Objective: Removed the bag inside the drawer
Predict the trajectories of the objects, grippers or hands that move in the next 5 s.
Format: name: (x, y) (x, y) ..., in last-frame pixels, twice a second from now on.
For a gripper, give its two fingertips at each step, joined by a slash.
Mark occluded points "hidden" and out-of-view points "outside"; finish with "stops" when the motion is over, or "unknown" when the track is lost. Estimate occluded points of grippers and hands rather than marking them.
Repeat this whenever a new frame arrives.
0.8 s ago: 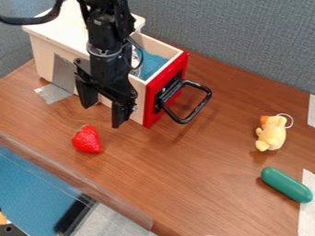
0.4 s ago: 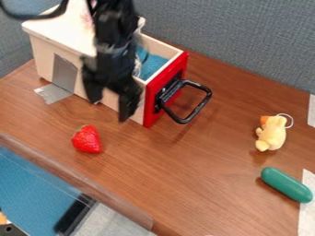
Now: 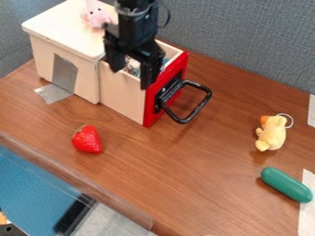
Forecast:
leopard-print plush toy: (127, 64) (127, 64) (127, 64) (127, 64) (125, 65) (126, 68) (130, 69) stops
black robot gripper: (117, 70)/(146, 88) (131, 56)/(160, 72) (133, 48)/(161, 65) (131, 49)/(157, 67) (125, 57)/(149, 75) (126, 63)/(141, 77) (137, 75)/(143, 80) (134, 74)/(139, 78) (128, 68)/(133, 71) (123, 62)/(135, 72) (118, 61)/(137, 75)

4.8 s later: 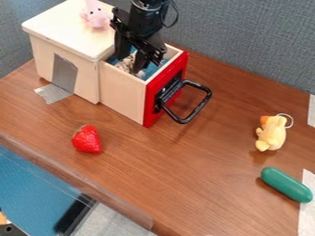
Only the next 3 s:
leopard-print plush toy: (129, 67) (129, 69) (131, 70) (135, 71) (144, 69) (143, 108) (134, 149)
black robot gripper: (120, 59)/(136, 72) (115, 64)/(137, 80) (115, 68)/(136, 82) (124, 69)/(135, 77) (133, 63)/(141, 69) (128, 98)/(138, 105) (123, 132)/(136, 140)

